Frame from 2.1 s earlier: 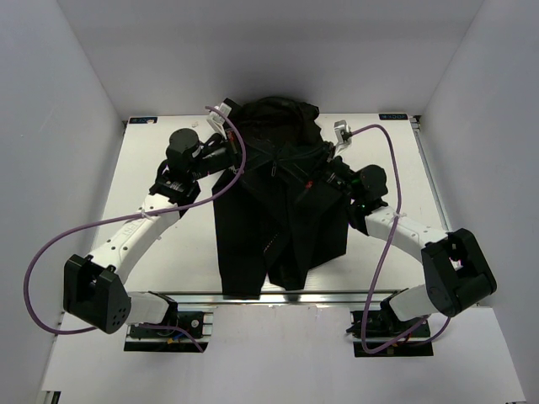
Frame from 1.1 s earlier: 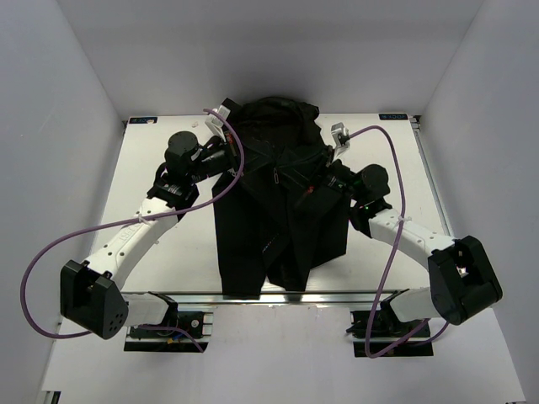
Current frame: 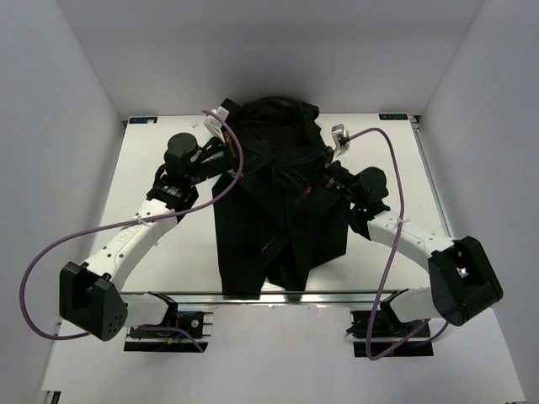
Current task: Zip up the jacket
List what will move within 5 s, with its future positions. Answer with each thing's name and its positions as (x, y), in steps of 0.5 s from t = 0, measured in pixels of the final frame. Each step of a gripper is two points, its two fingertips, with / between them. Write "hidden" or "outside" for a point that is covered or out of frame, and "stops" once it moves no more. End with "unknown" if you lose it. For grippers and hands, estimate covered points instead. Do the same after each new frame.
robot's left gripper: (270, 158)/(270, 158) (269, 159)/(269, 159) (269, 159)/(269, 159) (269, 159)/(269, 159) (269, 160)/(269, 160) (271, 162)/(271, 162) (271, 161)/(271, 161) (271, 167)/(271, 167) (269, 170)/(273, 171) (263, 174)/(271, 175) (265, 186)/(269, 185)

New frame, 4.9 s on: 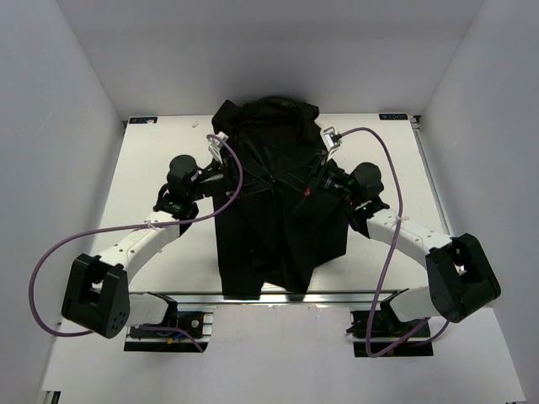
robot's left gripper: (266, 186)/(270, 185) (267, 185)/(269, 184) (259, 190)/(263, 186) (267, 184)/(285, 190) (260, 192)/(272, 195) (271, 185)/(272, 185) (270, 169)/(280, 172) (249, 186)/(273, 190) (264, 199)/(279, 203) (267, 193)/(280, 196) (258, 189)/(272, 193)

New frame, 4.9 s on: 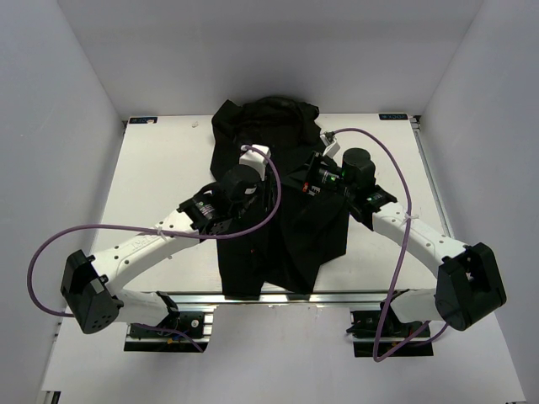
black jacket: (276, 196) (276, 196) (276, 196) (276, 196) (277, 196) (277, 196) (277, 196) (277, 196) (278, 197) (282, 204) (289, 210)
robot's left gripper: (258, 189)/(271, 193) (271, 189)/(273, 190) (269, 188)/(269, 188) (264, 188)/(264, 188) (260, 191)/(260, 191) (259, 193)/(259, 193) (260, 192)/(260, 192) (263, 195)/(263, 195) (259, 202)/(259, 202) (240, 245)/(240, 245) (238, 270)/(238, 270)
robot's right gripper: (277, 180)/(277, 180) (277, 179)/(277, 179) (277, 180)/(277, 180) (274, 175)/(281, 175) (263, 160)/(272, 155) (251, 185)/(259, 177) (255, 183)/(258, 181) (258, 176)/(259, 176) (264, 151)/(265, 151) (290, 98)/(291, 98) (314, 83)/(314, 83)

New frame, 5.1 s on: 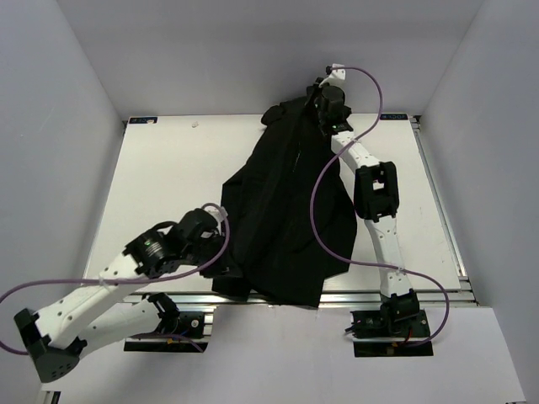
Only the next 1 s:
robot's left gripper: (235, 275)/(242, 274) (228, 214)/(258, 208) (147, 168)/(169, 151)
robot's right gripper: (311, 88)/(311, 88) (325, 81)/(349, 84) (370, 154)/(393, 166)

